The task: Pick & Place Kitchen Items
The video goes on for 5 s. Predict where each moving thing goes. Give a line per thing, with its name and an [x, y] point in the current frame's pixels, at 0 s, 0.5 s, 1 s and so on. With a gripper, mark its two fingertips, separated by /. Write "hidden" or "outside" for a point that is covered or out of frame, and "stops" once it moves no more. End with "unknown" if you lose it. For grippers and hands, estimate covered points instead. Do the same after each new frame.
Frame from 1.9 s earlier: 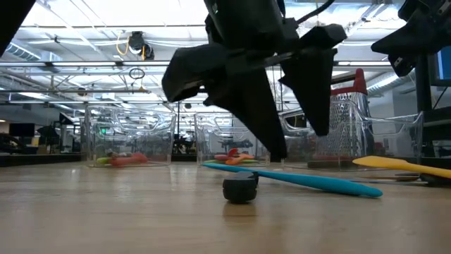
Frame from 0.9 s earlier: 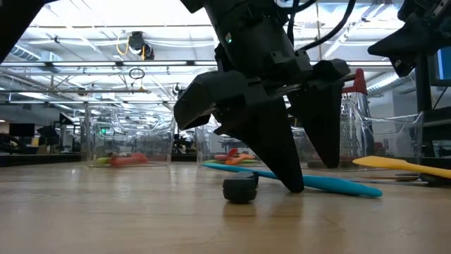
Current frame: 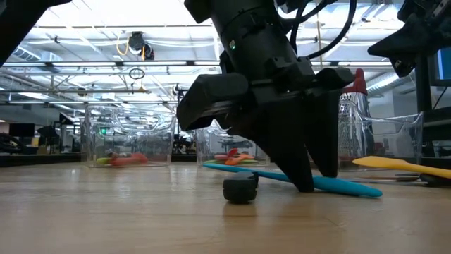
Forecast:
teal silicone spatula: [296, 179] [301, 178] [306, 176] [309, 175] [309, 175] [309, 175] [309, 175] [314, 176] stops
black-handled knife: [242, 184] [243, 182] [244, 179] [245, 178] stops
robot's left gripper: [296, 214]/[319, 200] [309, 201]/[311, 200] [308, 151]/[308, 151] [317, 77]/[317, 77] [304, 101]/[306, 100] [312, 160]/[331, 139] [293, 170]/[313, 152] [297, 213]/[313, 202] [291, 210]/[293, 209] [292, 208]/[292, 208] [299, 207]/[304, 202]

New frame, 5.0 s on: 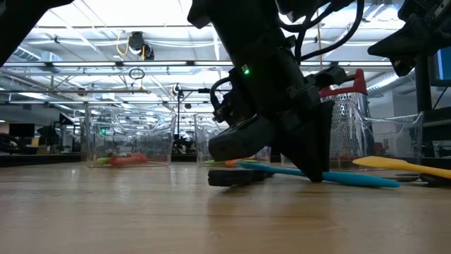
robot's left gripper: [299, 207]/[304, 202] [290, 183]/[305, 168] [272, 182]/[288, 171] [260, 199]/[275, 193] [267, 198]/[269, 197] [269, 186]/[270, 186] [284, 183]/[292, 177] [290, 149]/[312, 133] [251, 143]/[271, 135] [237, 154]/[258, 150] [235, 157]/[259, 151]

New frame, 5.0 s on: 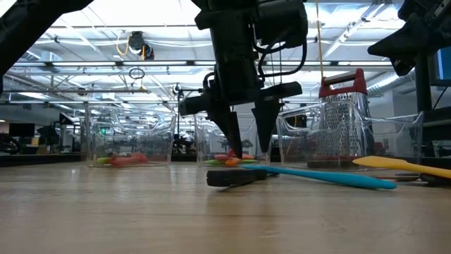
teal silicone spatula: [316, 176] [316, 176] [316, 176] [313, 172] [310, 167] [298, 142] [280, 103] [263, 64] [239, 73] [228, 108] [236, 126]
robot's left gripper: [235, 157]/[259, 151] [232, 159]/[266, 150] [236, 185]/[264, 174] [235, 186]/[254, 180] [243, 180]/[245, 180] [256, 152]/[256, 151] [261, 81]/[262, 81] [251, 47]/[252, 47] [232, 74]/[233, 74] [218, 112]/[218, 111] [225, 118]/[226, 117]

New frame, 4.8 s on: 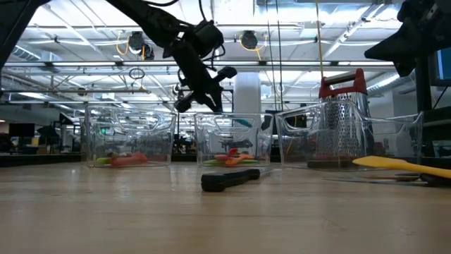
teal silicone spatula: [235, 120] [237, 135] [238, 150] [243, 157] stops
robot's left gripper: [220, 116]/[220, 115] [224, 122]/[224, 121] [226, 131]/[230, 129] [235, 123]/[244, 114] [263, 83]/[270, 71] [286, 60]/[295, 44] [279, 61]/[293, 43] [244, 81]/[264, 63] [246, 109]/[267, 93] [230, 136]/[252, 123] [229, 167]/[254, 160]
robot's right gripper: [366, 56]/[366, 57] [366, 56]/[366, 57] [366, 57]/[366, 57] [366, 56]/[366, 57] [366, 56]/[366, 57] [366, 56]/[366, 57] [366, 56]/[366, 57] [366, 56]/[366, 57] [366, 59]/[365, 59] [359, 70]/[359, 70] [358, 67]/[358, 67]

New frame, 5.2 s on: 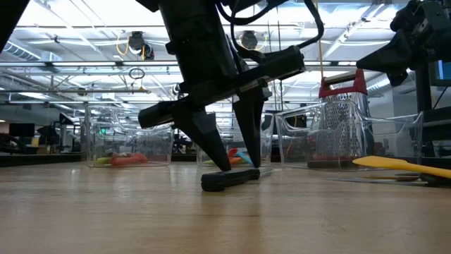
black-handled knife: [239, 179] [239, 179] [236, 178] [236, 161] [250, 122] [263, 83] [274, 57] [280, 50] [287, 42] [289, 34] [293, 24]
robot's left gripper: [229, 169]/[255, 163] [224, 172]/[250, 167] [210, 206]/[235, 204] [213, 203]/[219, 203] [224, 166]/[230, 165] [260, 122]/[266, 119] [279, 52]/[283, 47] [289, 52]/[292, 48] [285, 46]/[287, 43] [285, 43]/[287, 41] [294, 24]/[296, 21]
robot's right gripper: [358, 66]/[358, 67] [358, 66]/[358, 67] [358, 66]/[358, 66] [358, 66]/[358, 66] [358, 66]/[358, 66] [358, 67]/[358, 67] [357, 64]/[357, 64] [355, 56]/[355, 56] [354, 58]/[354, 58] [352, 54]/[352, 54] [339, 50]/[339, 51]

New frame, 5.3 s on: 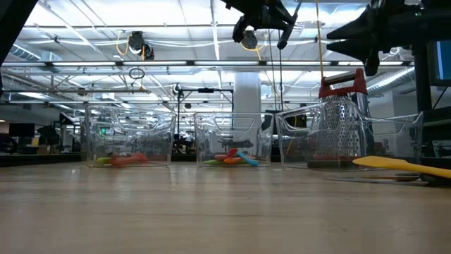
black-handled knife: [292, 22] [293, 14] [301, 20] [305, 25] [307, 28] [309, 31] [309, 33] [310, 34] [316, 38] [322, 41] [325, 41]
robot's left gripper: [291, 24]/[293, 22] [294, 14]/[296, 11] [299, 23]/[302, 20] [300, 26]/[303, 23] [306, 26]/[309, 23] [310, 28]/[313, 26] [310, 32]/[312, 29] [305, 36]/[314, 26] [299, 51]/[311, 39] [292, 72]/[304, 61] [277, 79]/[288, 71]
robot's right gripper: [327, 40]/[327, 48] [307, 29]/[309, 50] [302, 28]/[305, 51] [302, 27]/[305, 50] [297, 39]/[302, 60] [292, 42]/[296, 60] [293, 49]/[294, 54] [298, 53]/[299, 56] [309, 47]/[310, 50] [312, 49]/[313, 52] [317, 51]/[317, 55]

